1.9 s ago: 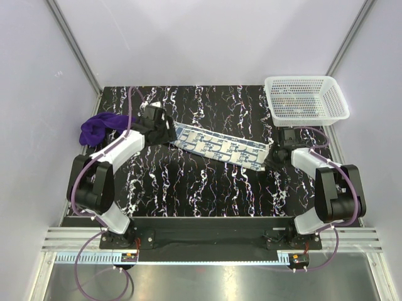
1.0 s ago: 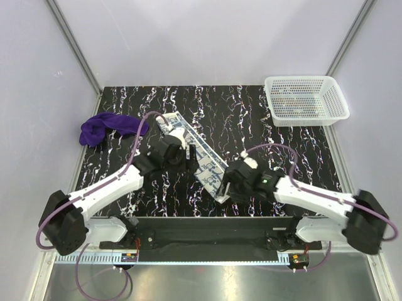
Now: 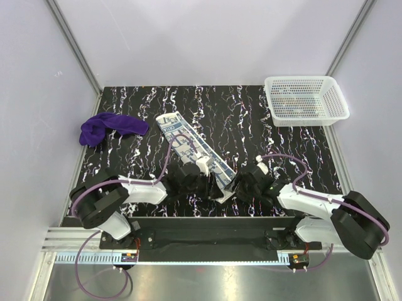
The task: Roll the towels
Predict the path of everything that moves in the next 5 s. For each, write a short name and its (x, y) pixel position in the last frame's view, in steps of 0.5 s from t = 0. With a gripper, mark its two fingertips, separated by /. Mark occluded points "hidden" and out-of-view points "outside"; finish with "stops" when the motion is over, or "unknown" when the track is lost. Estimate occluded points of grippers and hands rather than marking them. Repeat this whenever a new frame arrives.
blue and white patterned towel: (197, 156) (199, 157) (200, 159) (201, 159) (202, 159) (206, 161) (211, 164) (209, 164) (205, 161) stops
robot's left gripper: (218, 193)/(223, 195) (218, 197)/(224, 199) (219, 196)/(229, 202) (222, 200)/(232, 210) (224, 201)/(231, 208) (237, 205)/(237, 205) (230, 199)/(230, 199) (228, 194)/(228, 194) (224, 191)/(224, 191) (224, 191)/(225, 191) (213, 180)/(224, 183)
robot's right gripper: (226, 189)/(235, 195) (226, 191)/(227, 192) (231, 193)/(231, 193) (235, 196)/(247, 203) (243, 197)/(257, 205) (253, 194)/(267, 202) (249, 178)/(262, 186) (242, 178)/(254, 185) (239, 188)/(250, 194) (233, 188)/(240, 191) (235, 190)/(235, 190)

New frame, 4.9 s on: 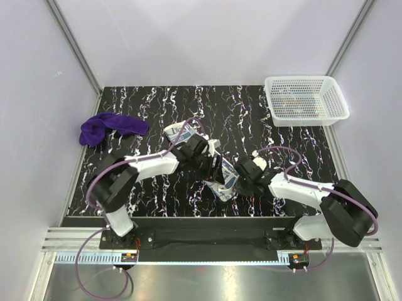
robot's left gripper: (214, 181)/(224, 183) (216, 187)/(226, 196) (204, 188)/(217, 196) (221, 193)/(232, 205) (227, 198)/(230, 202) (228, 199)/(228, 199) (229, 200)/(229, 200) (228, 197)/(228, 197) (216, 193)/(216, 193) (216, 194)/(216, 194) (213, 190)/(213, 190)
robot's right gripper: (235, 190)/(235, 190) (235, 193)/(235, 193) (233, 190)/(233, 190) (232, 191)/(232, 191) (232, 192)/(232, 192) (231, 192)/(235, 194) (237, 182)/(255, 188) (244, 172)/(261, 181) (239, 175)/(255, 183) (228, 180)/(242, 187) (225, 187)/(235, 191)

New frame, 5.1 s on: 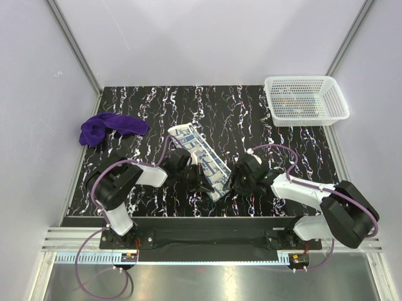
robot's left gripper: (213, 190)/(213, 190) (214, 191)/(214, 191) (215, 191)/(215, 191) (209, 187)/(212, 186) (212, 190)/(219, 195) (215, 197)/(221, 205) (210, 192)/(218, 200) (209, 195)/(217, 202) (213, 200)/(213, 200) (214, 202)/(214, 202) (216, 198)/(216, 198)
robot's right gripper: (224, 187)/(235, 191) (220, 183)/(230, 187) (221, 183)/(228, 185) (223, 184)/(225, 185) (220, 188)/(222, 189) (219, 192)/(221, 192) (219, 193)/(222, 194) (220, 194)/(223, 194) (218, 192)/(232, 195) (245, 162)/(263, 171) (247, 165)/(263, 174)

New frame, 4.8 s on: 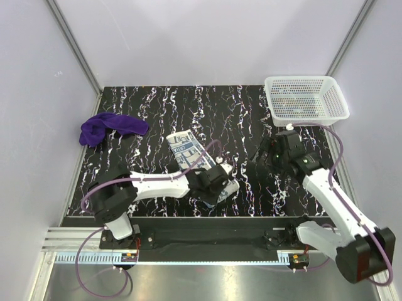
robot's left gripper: (215, 200)/(215, 200) (220, 194)/(220, 194) (224, 193)/(224, 193) (223, 193)/(223, 193) (223, 193)/(223, 193) (209, 191)/(217, 190) (216, 188)/(225, 195) (218, 192)/(226, 202) (216, 190)/(224, 199) (219, 196)/(220, 196) (221, 195)/(222, 196)
robot's right gripper: (251, 160)/(269, 170) (238, 177)/(251, 185) (223, 183)/(235, 189) (224, 181)/(234, 187) (226, 183)/(230, 185) (228, 184)/(230, 185) (226, 185)/(228, 186) (227, 187)/(229, 188) (227, 188)/(229, 188) (227, 188)/(229, 189) (233, 175)/(251, 182)

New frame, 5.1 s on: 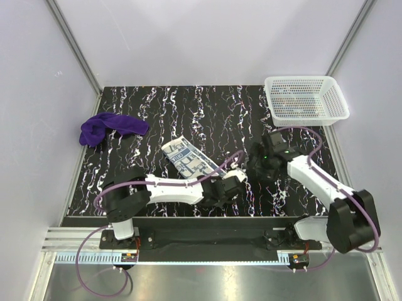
blue and white patterned towel: (198, 166) (199, 169) (197, 166) (197, 168) (197, 169) (198, 169) (200, 170) (202, 171) (202, 171) (204, 171) (206, 171)
robot's left gripper: (218, 196)/(219, 197) (219, 195)/(220, 195) (223, 186)/(224, 185) (224, 188)/(224, 187) (224, 188)/(224, 187) (224, 188)/(225, 187) (217, 187)/(225, 183) (220, 185)/(232, 192) (221, 190)/(232, 200) (222, 194)/(226, 197) (226, 194)/(229, 197)
robot's right gripper: (243, 168)/(261, 177) (244, 167)/(260, 176) (237, 171)/(249, 180) (230, 172)/(241, 180) (223, 178)/(232, 183) (225, 179)/(228, 181) (227, 181)/(229, 183) (229, 182)/(231, 184) (230, 183)/(232, 184) (230, 184)/(233, 185) (230, 180)/(245, 187)

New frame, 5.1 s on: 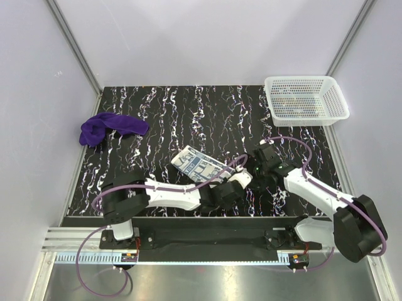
blue and white patterned towel: (207, 171) (209, 171) (211, 171) (212, 171) (213, 171) (213, 172) (215, 172) (215, 172) (215, 173) (216, 174) (218, 175)
robot's left gripper: (228, 194)/(230, 197) (229, 195)/(231, 197) (226, 192)/(228, 193) (229, 191)/(231, 191) (230, 190)/(232, 189) (231, 190)/(232, 190) (229, 190)/(232, 189) (217, 181)/(229, 187) (226, 187)/(239, 200) (229, 190)/(240, 202) (234, 195)/(235, 195)
robot's right gripper: (231, 178)/(247, 186) (243, 172)/(259, 182) (239, 172)/(253, 180) (237, 179)/(249, 188) (233, 178)/(243, 187) (233, 179)/(235, 181) (234, 181)/(235, 182) (236, 183)/(237, 184) (237, 183)/(238, 184) stops

